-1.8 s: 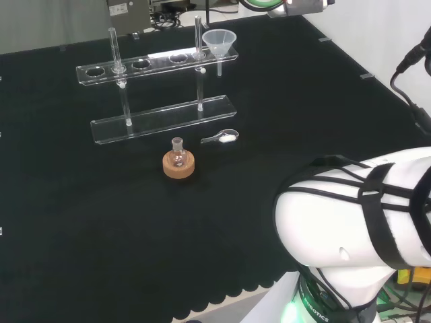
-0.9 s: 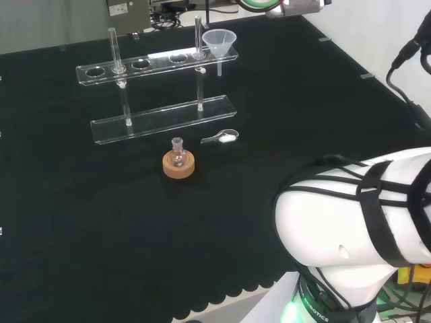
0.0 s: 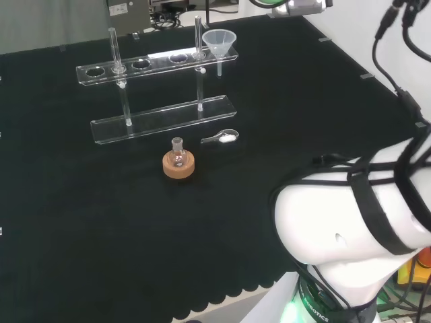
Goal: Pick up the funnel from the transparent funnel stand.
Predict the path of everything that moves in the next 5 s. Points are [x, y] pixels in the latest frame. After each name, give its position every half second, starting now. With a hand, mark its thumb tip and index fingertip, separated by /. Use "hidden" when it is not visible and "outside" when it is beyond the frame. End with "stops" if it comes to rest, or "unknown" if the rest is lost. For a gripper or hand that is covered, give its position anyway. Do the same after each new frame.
robot hand: outside outside [215, 9]/[219, 1] [209, 22]/[215, 8] [216, 29]/[220, 11] [223, 34]/[224, 14] [214, 38]/[216, 17] [207, 42]/[211, 20] [208, 46]/[210, 22] stops

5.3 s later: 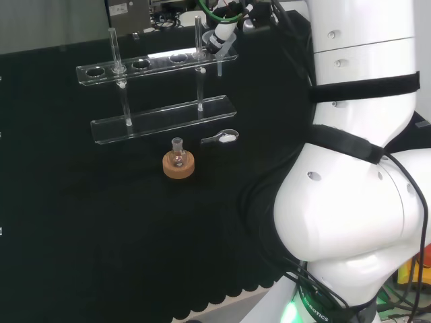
translucent plastic funnel: [220, 46] [220, 46] [220, 45] [220, 45] [220, 46] [220, 46] [220, 46] [220, 47] [221, 49] [222, 35] [225, 25]
robot hand: [211, 49]/[210, 25] [211, 50]/[210, 25] [213, 51]/[209, 25] [213, 51]/[208, 25] [212, 50]/[207, 25] [213, 51]/[206, 25] [215, 52]/[207, 26] [216, 54]/[208, 29] [216, 54]/[210, 33] [216, 43]/[209, 27] [218, 32]/[211, 16]

